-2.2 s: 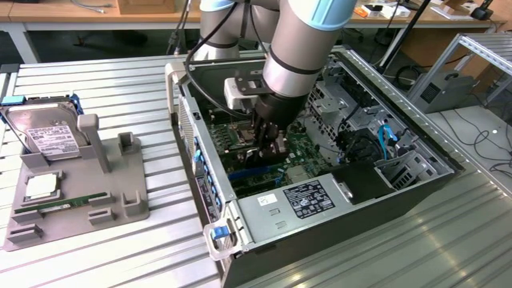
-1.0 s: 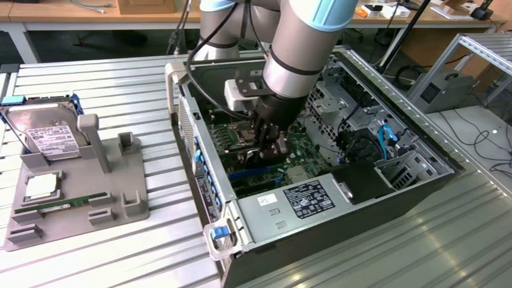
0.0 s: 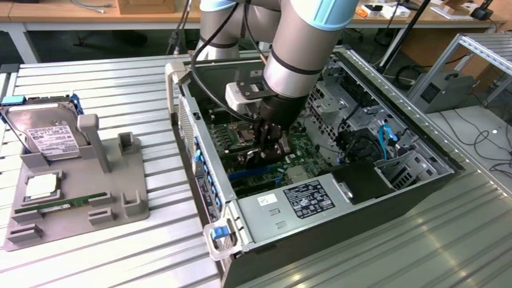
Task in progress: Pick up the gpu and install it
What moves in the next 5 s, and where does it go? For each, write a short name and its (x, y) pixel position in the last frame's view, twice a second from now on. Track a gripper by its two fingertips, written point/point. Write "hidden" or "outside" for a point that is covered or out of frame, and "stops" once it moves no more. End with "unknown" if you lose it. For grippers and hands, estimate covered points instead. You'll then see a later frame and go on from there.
gripper: (255, 150)/(259, 157) (257, 152)/(261, 159) (260, 153)/(263, 160) (264, 152)/(267, 159) (265, 152)/(269, 159) (264, 152)/(267, 159) (263, 151)/(266, 158) (260, 151)/(264, 158) (258, 150)/(261, 157) stops

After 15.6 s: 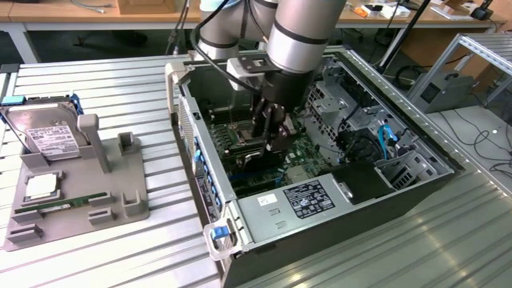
gripper: (256, 138)/(264, 155) (259, 135)/(264, 146) (262, 141)/(262, 141) (257, 142)/(257, 142) (249, 147)/(249, 147) (246, 149)/(246, 149) (242, 151)/(242, 152) (241, 153)/(241, 153) (240, 155)/(240, 155) (238, 156)/(238, 156) (235, 157)/(235, 158)

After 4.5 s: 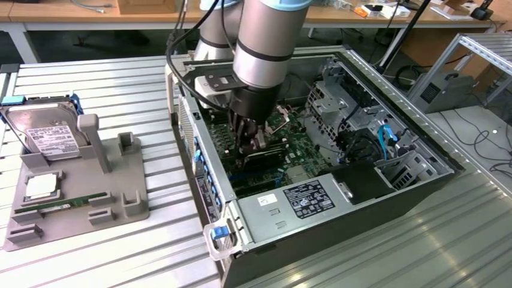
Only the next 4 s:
gripper: (238, 156)/(238, 156) (235, 157)/(235, 158) (235, 157)/(235, 158) (234, 159)/(235, 159) (234, 160)/(234, 160) (235, 157)/(235, 157) (237, 151)/(237, 151) (248, 147)/(248, 147) (264, 144)/(264, 144)

